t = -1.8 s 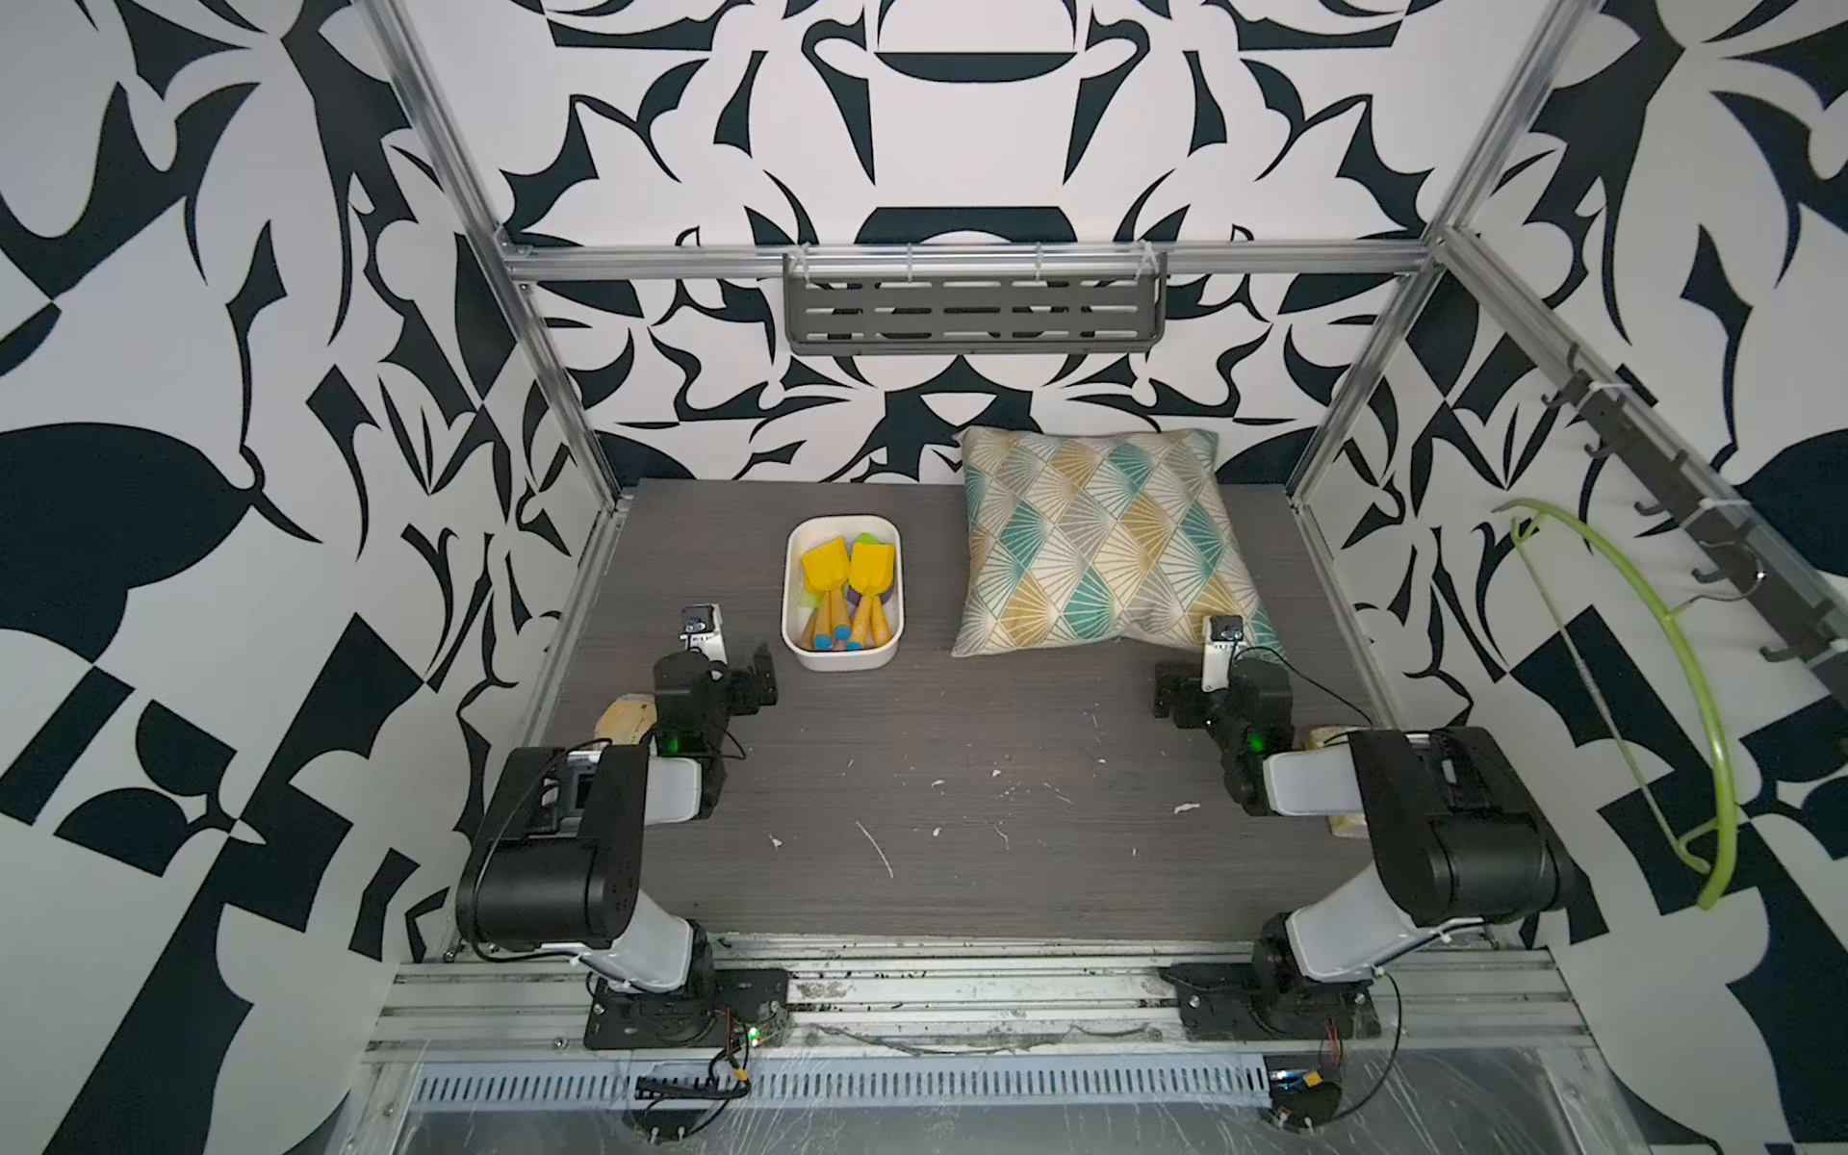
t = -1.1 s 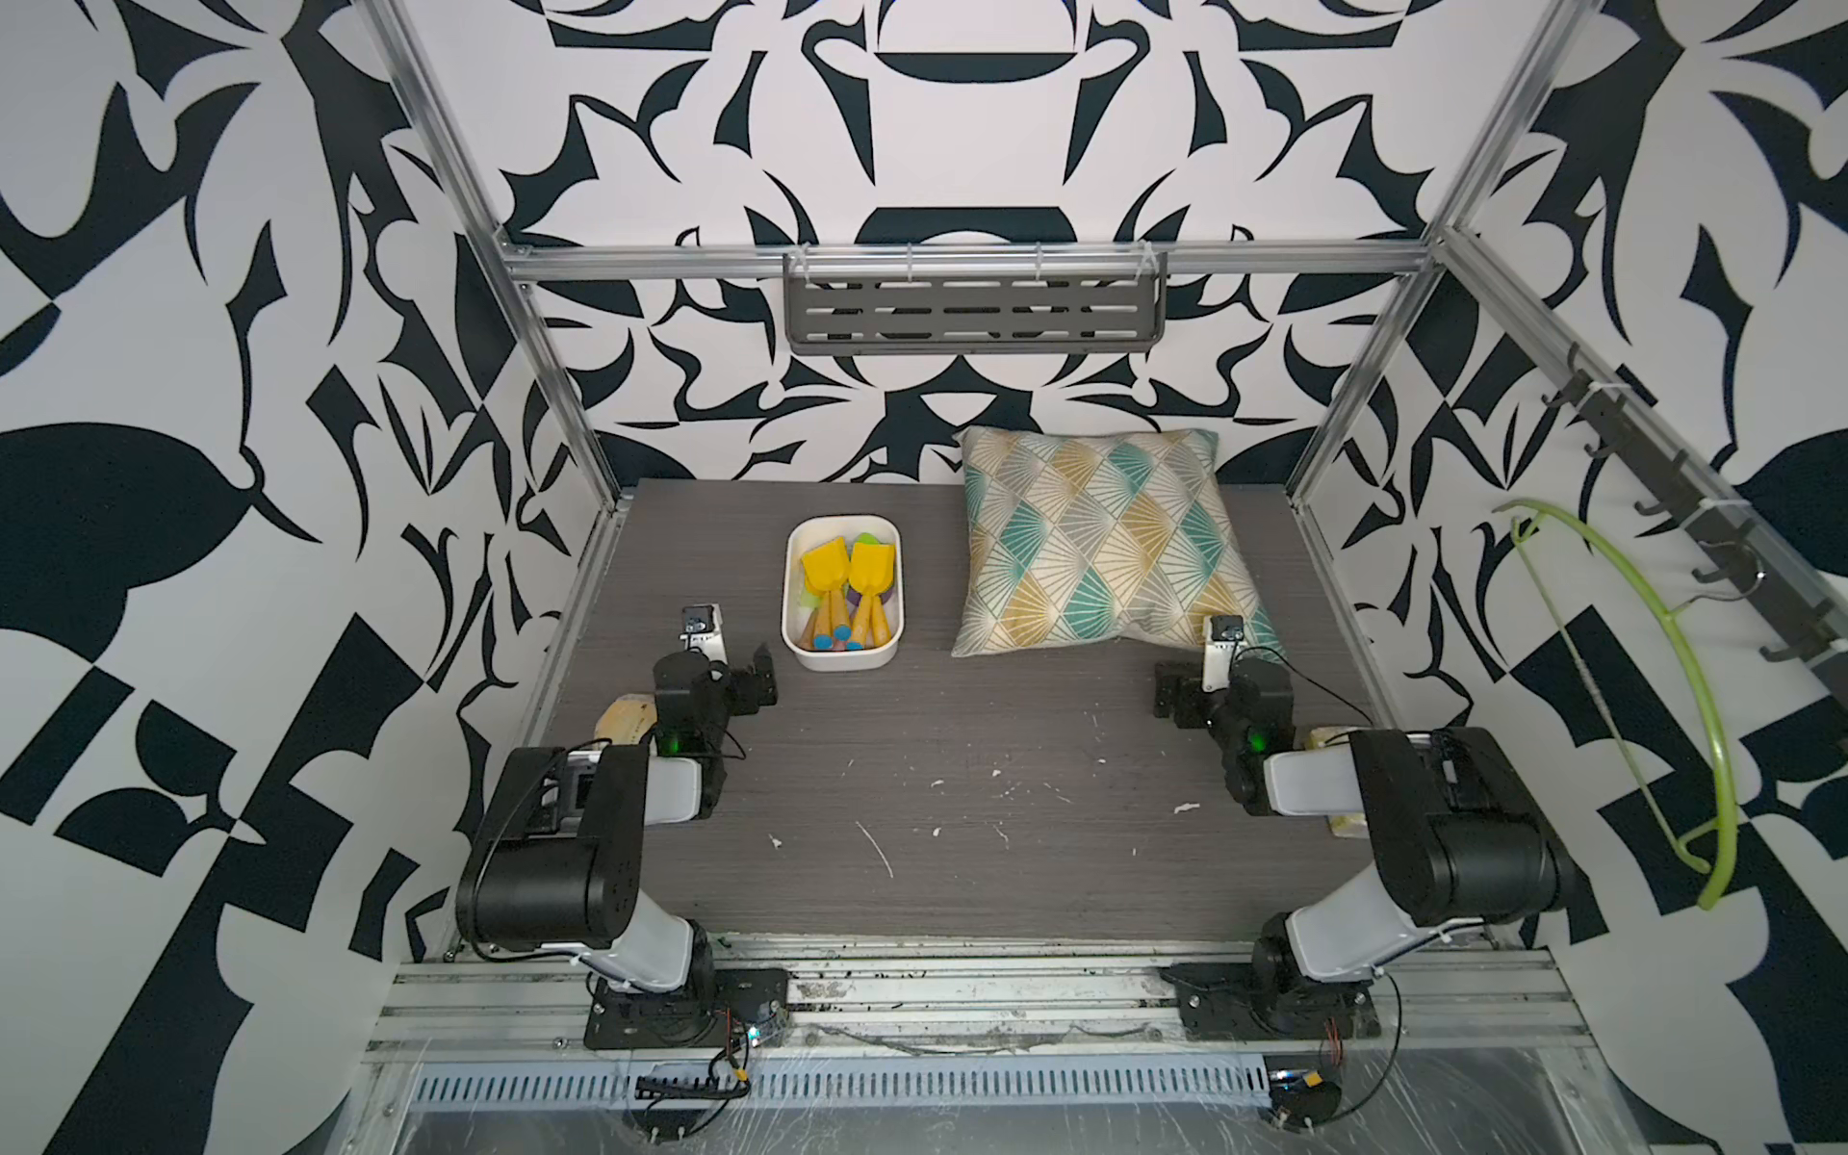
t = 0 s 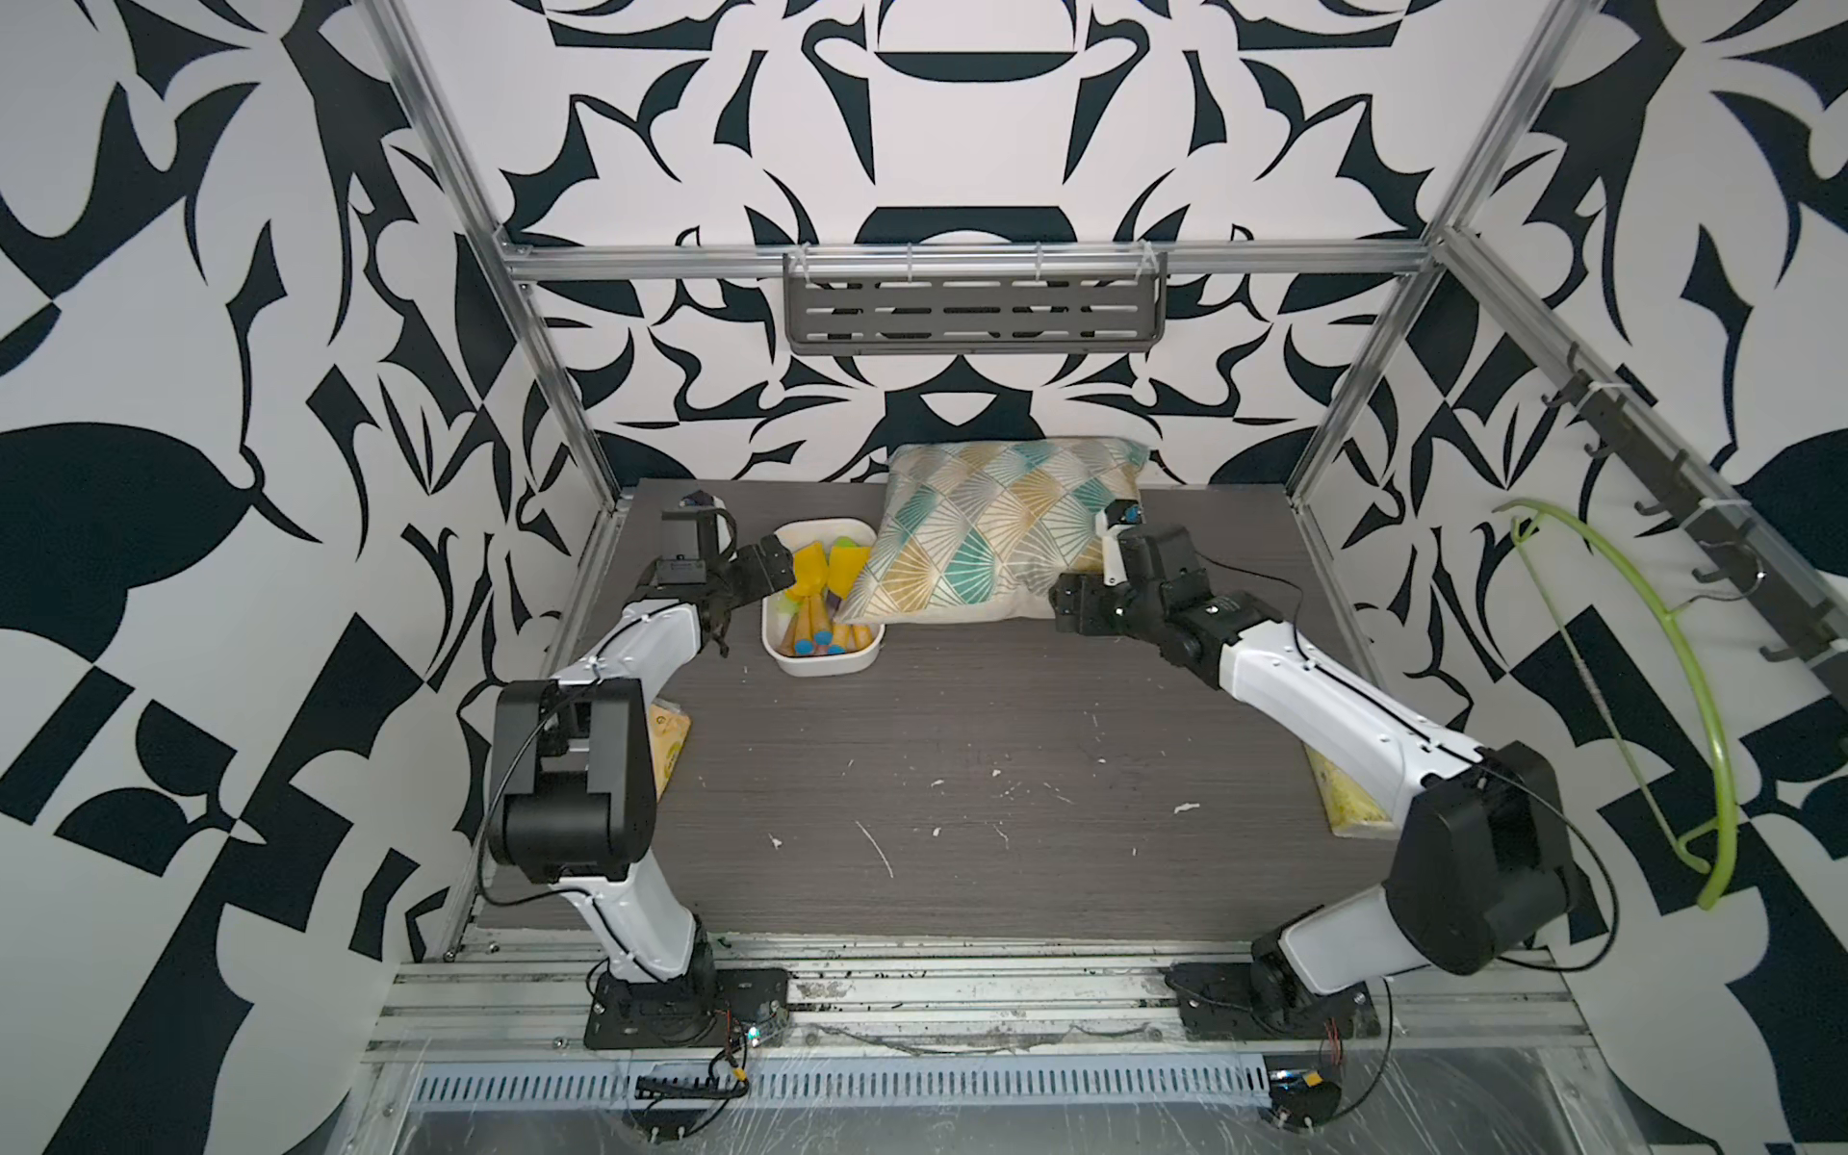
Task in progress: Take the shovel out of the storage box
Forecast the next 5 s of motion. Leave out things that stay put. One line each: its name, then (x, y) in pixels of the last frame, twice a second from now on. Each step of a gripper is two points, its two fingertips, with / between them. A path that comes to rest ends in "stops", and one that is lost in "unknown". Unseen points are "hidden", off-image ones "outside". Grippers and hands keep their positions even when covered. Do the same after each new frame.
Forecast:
patterned cushion: (999, 534) (1031, 560) (1041, 563) stops
white storage box: (823, 598) (817, 598) (817, 598) (817, 598) (817, 598) (813, 646) (807, 709) stops
yellow shovel: (811, 589) (806, 589) (804, 590) (803, 592) (803, 592) (798, 638) (795, 698) stops
yellow shovel: (846, 589) (843, 589) (842, 589) (840, 589) (840, 589) (838, 635) (837, 698) stops
yellow shovel: (806, 595) (800, 595) (798, 595) (797, 595) (797, 595) (792, 643) (789, 704) stops
green trowel with yellow handle: (852, 586) (846, 586) (846, 586) (846, 586) (846, 586) (844, 632) (843, 695) stops
purple trowel with pink handle: (840, 601) (835, 601) (835, 601) (835, 601) (835, 601) (832, 649) (832, 712) stops
pale green shovel with wooden handle: (800, 601) (794, 601) (794, 601) (794, 601) (794, 601) (787, 649) (781, 712) stops
left gripper: (782, 549)/(791, 577) (788, 563)/(797, 592) (780, 573)/(778, 595) (771, 583)/(759, 598) (771, 590)/(757, 600) (764, 640)/(750, 651) (758, 701)/(741, 713) (781, 699)/(761, 720) (806, 689)/(781, 719) (810, 713)/(776, 735) (811, 731)/(780, 742)
right gripper: (1057, 592)/(1060, 609) (1149, 586)/(1149, 612) (1006, 582)/(1014, 605) (863, 577)/(878, 598) (866, 594)/(880, 605) (862, 646)/(876, 655) (860, 714)/(877, 722) (885, 726)/(899, 746) (912, 728)/(924, 759) (926, 743)/(940, 773) (933, 751)/(947, 780)

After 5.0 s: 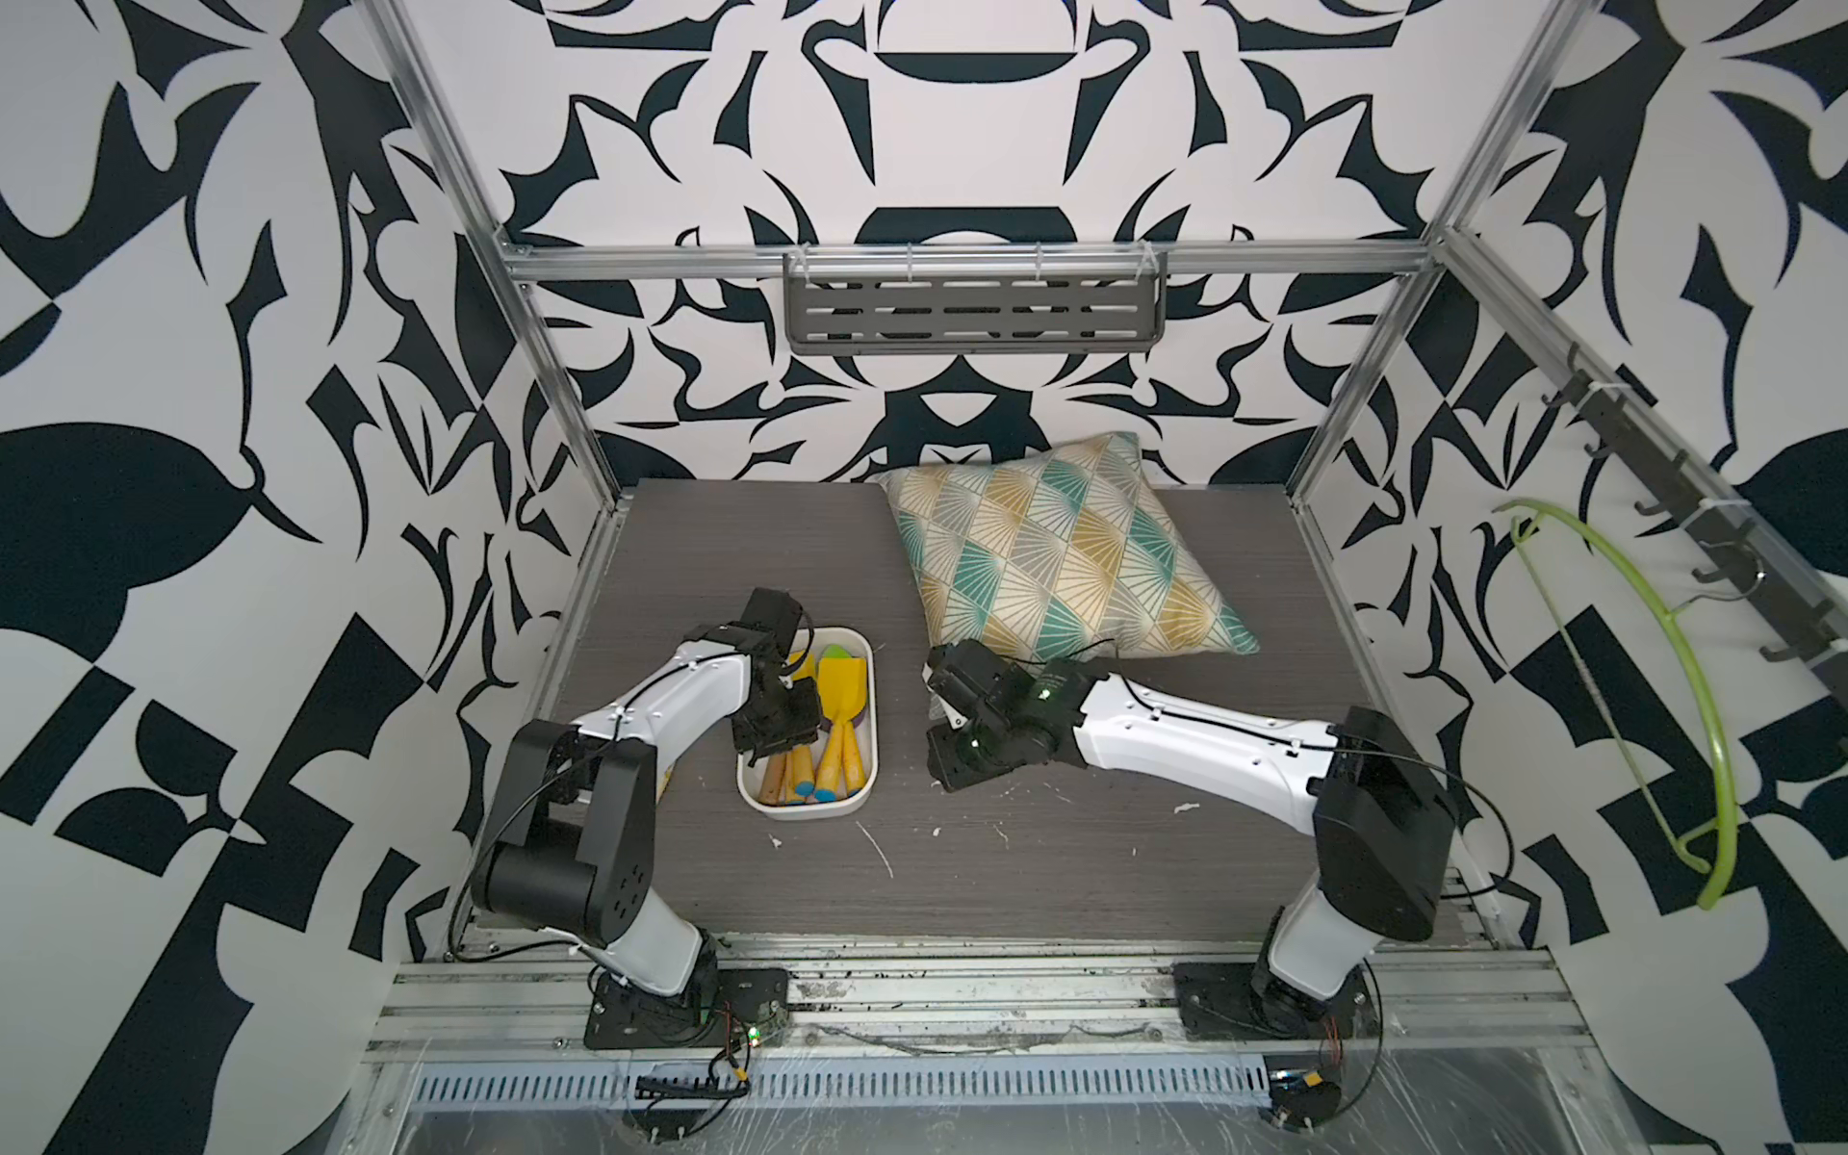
yellow shovel: (794, 710) (797, 710) (830, 623) (865, 558) (884, 559) (907, 592) (956, 783) (956, 791) (956, 799) (952, 805) (940, 803)
left gripper: (811, 731)/(780, 742) (807, 733)/(787, 740) (847, 651)/(836, 662) (889, 591)/(884, 605) (908, 595)/(902, 608) (910, 601)/(886, 635) (872, 635)/(855, 670) (869, 656)/(852, 688) (866, 676)/(848, 707) (859, 697)/(839, 725) (849, 714)/(818, 732)
right gripper: (933, 751)/(947, 780) (930, 751)/(945, 780) (943, 700)/(961, 727) (937, 651)/(959, 677) (907, 641)/(928, 664) (910, 676)/(921, 687) (993, 817)/(1008, 808) (986, 834)/(1002, 825) (979, 850)/(995, 841) (967, 864)/(987, 856) (954, 847)/(984, 848)

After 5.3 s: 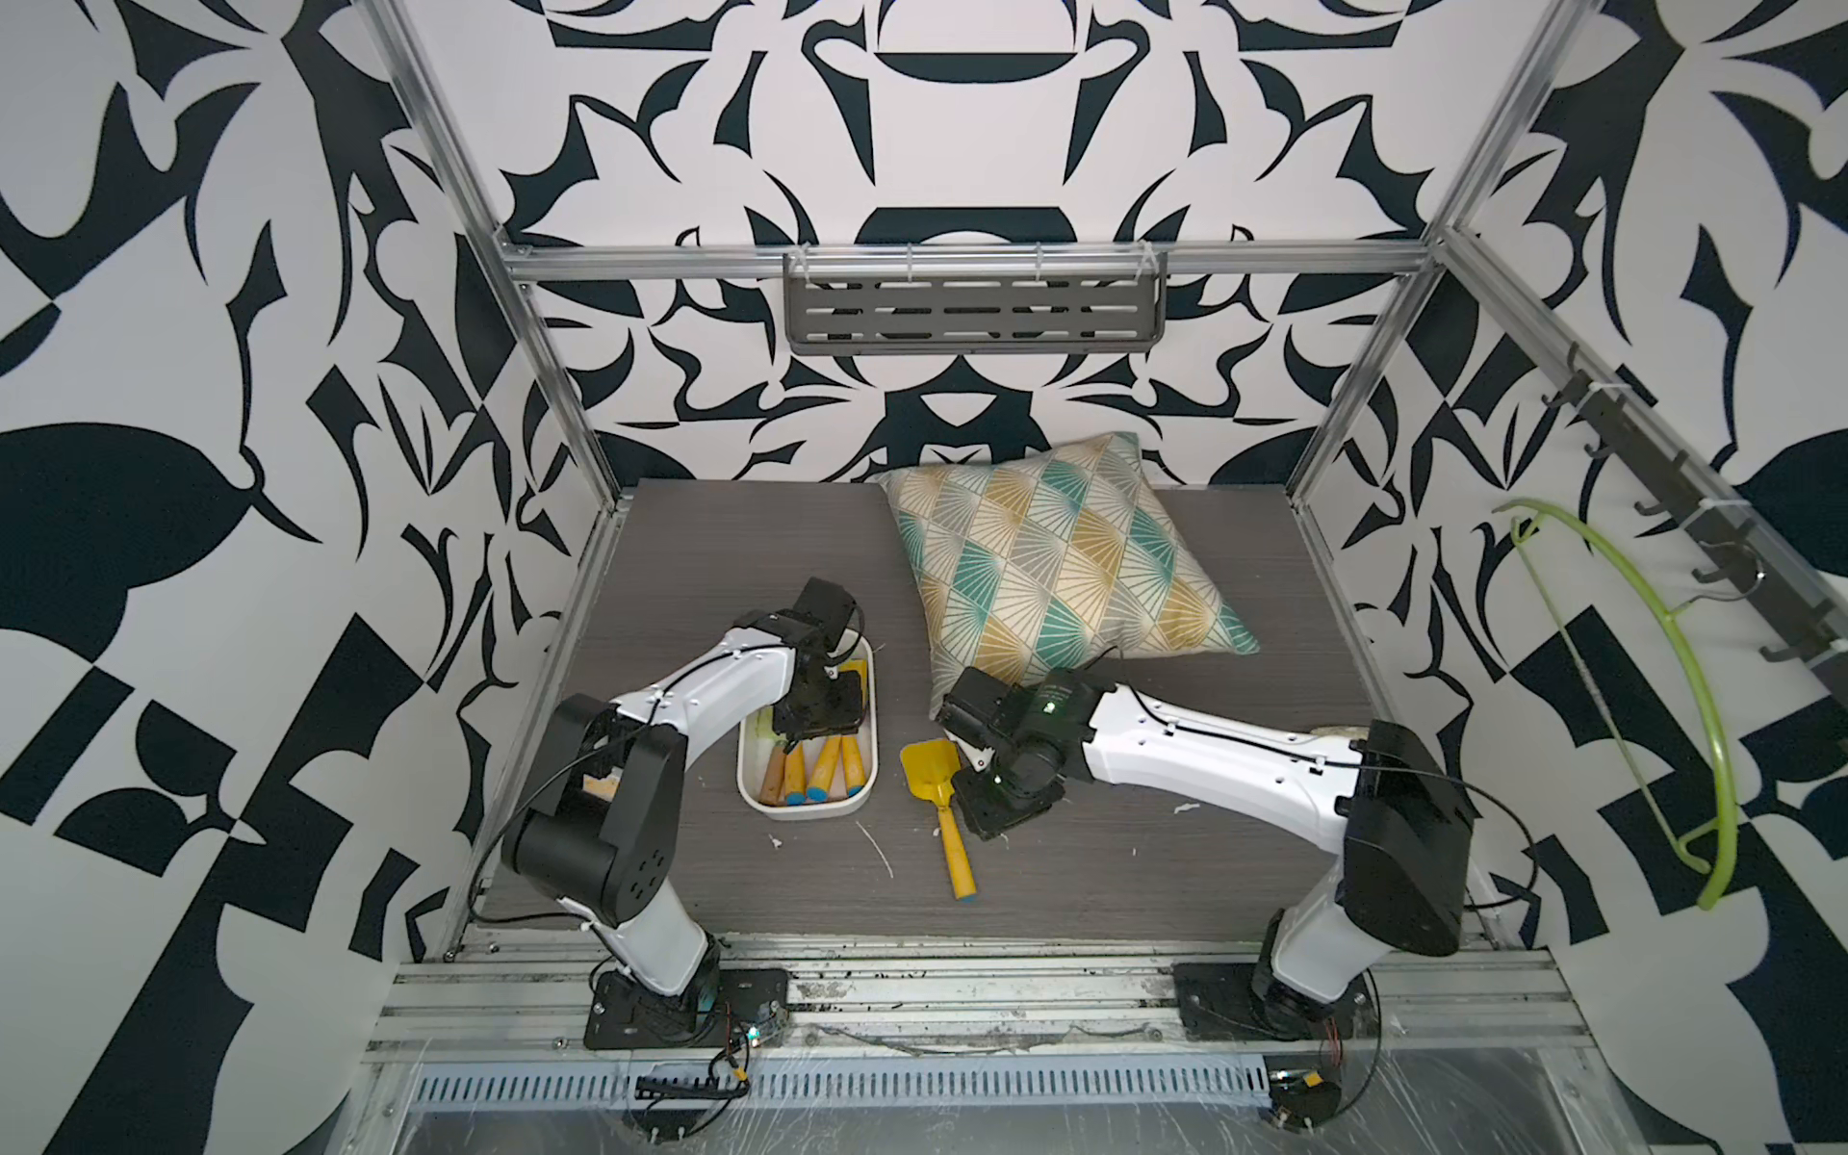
yellow shovel: (837, 710) (837, 710) (840, 645) (872, 589) (898, 586) (925, 634) (959, 704) (994, 775) (1006, 801) stops
left gripper: (855, 719)/(820, 731) (843, 728)/(823, 733) (853, 670)/(837, 680) (893, 610)/(883, 623) (923, 598)/(914, 613) (916, 616)/(908, 637) (894, 647)/(886, 674) (872, 678)/(864, 710) (860, 695)/(849, 728) (851, 704)/(834, 734) (831, 717)/(804, 737)
right gripper: (964, 817)/(996, 829) (970, 823)/(999, 837) (963, 744)/(987, 765) (929, 670)/(957, 695) (908, 655)/(926, 674) (930, 699)/(943, 709) (970, 768)/(985, 770) (1009, 836)/(1026, 830) (1019, 865)/(1039, 857) (1008, 863)/(1033, 857) (995, 844)/(1029, 842)

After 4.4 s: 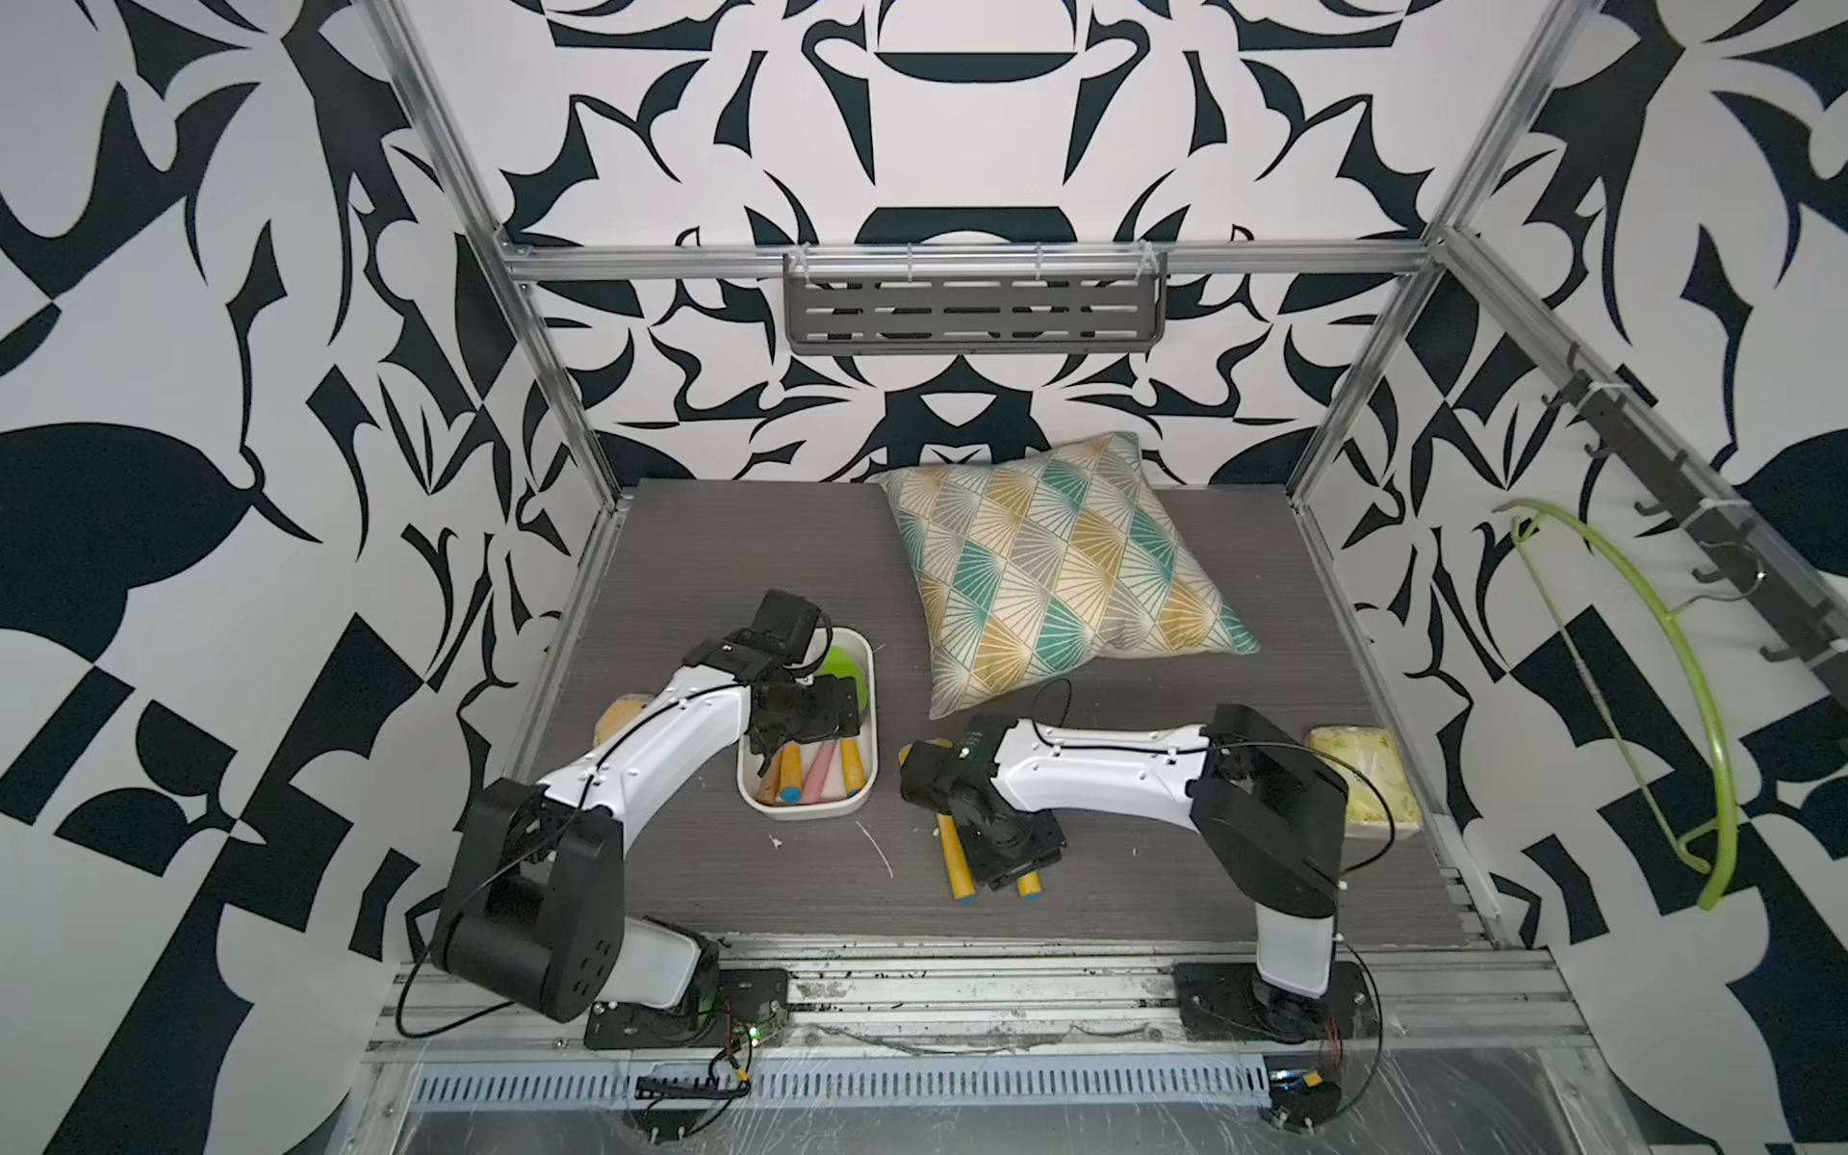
yellow shovel: (788, 716) (788, 716) (788, 716) (795, 709) (824, 655) (891, 563) (921, 565) (928, 579) (964, 618) (1049, 744) (1070, 787)
left gripper: (855, 702)/(840, 733) (835, 715)/(810, 736) (815, 728)/(780, 739) (806, 725)/(788, 731) (834, 670)/(818, 677) (910, 579)/(901, 591) (944, 576)/(938, 588) (946, 581)/(936, 598) (956, 583)/(924, 615) (895, 625)/(877, 657) (878, 658)/(861, 689)
right gripper: (1011, 866)/(1034, 860) (997, 848)/(1030, 845) (984, 829)/(1026, 829) (985, 818)/(1025, 822) (984, 752)/(1008, 783) (962, 661)/(990, 687) (926, 635)/(950, 659) (932, 643)/(946, 657) (970, 681)/(982, 693) (1071, 810)/(1088, 803) (1090, 847)/(1107, 838)

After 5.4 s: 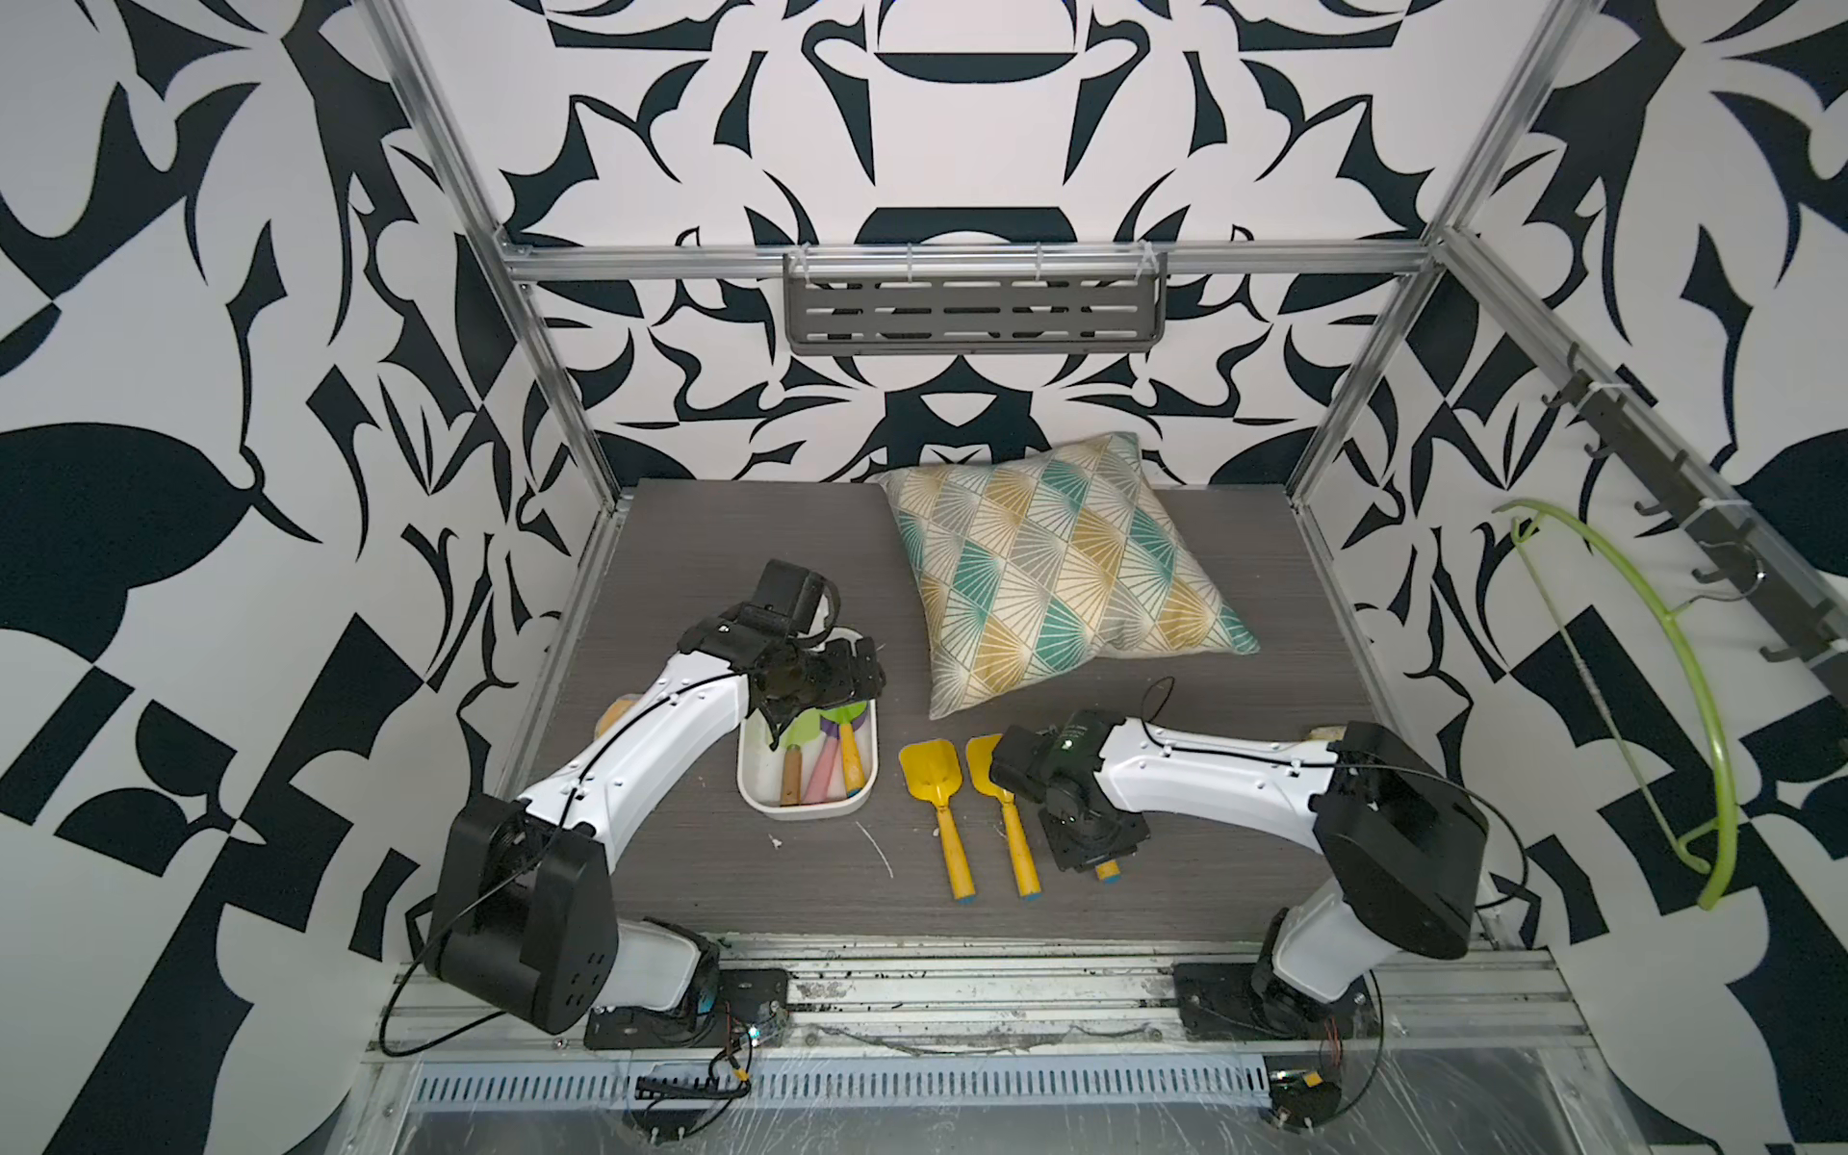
green trowel with yellow handle: (843, 707) (843, 707) (840, 702) (814, 705) (814, 707) (812, 707) (811, 710) (811, 685) (866, 577) (924, 549) (946, 569)
left gripper: (878, 670)/(858, 699) (875, 693)/(852, 716) (869, 707)/(835, 719) (858, 707)/(826, 719) (833, 710)/(799, 721) (829, 722)/(794, 731) (822, 732)/(801, 738) (818, 703)/(800, 709) (881, 609)/(872, 621) (944, 575)/(938, 586) (960, 585)/(947, 601)
right gripper: (1086, 855)/(1103, 846) (1077, 863)/(1103, 855) (1068, 846)/(1109, 840) (1063, 837)/(1103, 832) (1055, 833)/(1096, 829) (1052, 832)/(1092, 829) (1051, 832)/(1091, 829) (1044, 799)/(1078, 817) (1005, 690)/(1031, 716) (944, 641)/(973, 667) (945, 634)/(962, 650)

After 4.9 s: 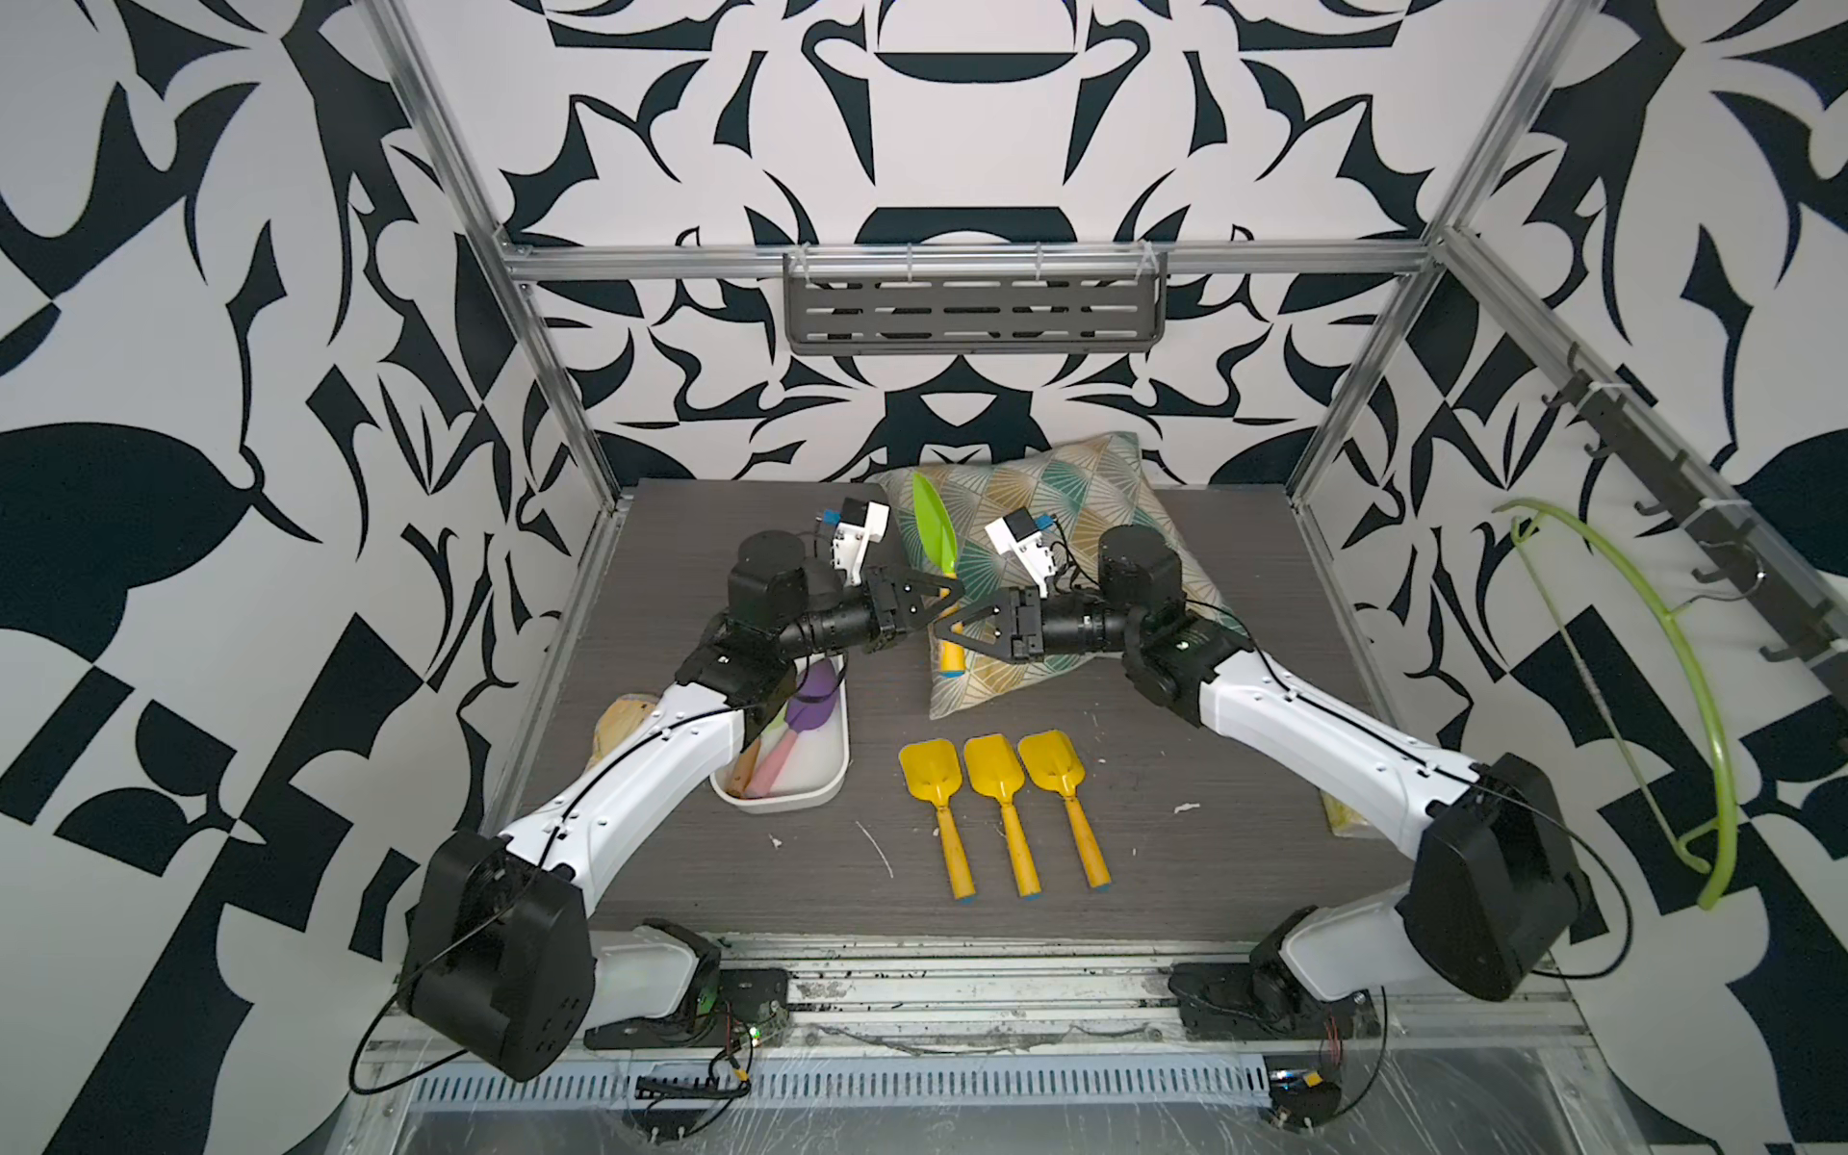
green trowel with yellow handle: (938, 560) (976, 606) (1115, 768) (1118, 779) (1120, 789) stops
left gripper: (959, 586)/(950, 598) (967, 580)/(935, 615) (875, 618)/(860, 650) (867, 634)/(856, 666) (860, 649)/(851, 680) (859, 659)/(844, 688) (850, 670)/(831, 697) (826, 699)/(797, 716) (811, 724)/(779, 733) (810, 735)/(786, 740) (818, 714)/(801, 719)
right gripper: (938, 627)/(956, 644) (970, 664)/(985, 676) (1141, 832)/(1158, 823) (1139, 836)/(1156, 828) (1137, 841)/(1154, 832) (1133, 844)/(1153, 835) (1125, 841)/(1158, 833) (1117, 815)/(1156, 810) (1111, 800)/(1154, 797) (1104, 794)/(1146, 794) (1093, 774)/(1132, 781)

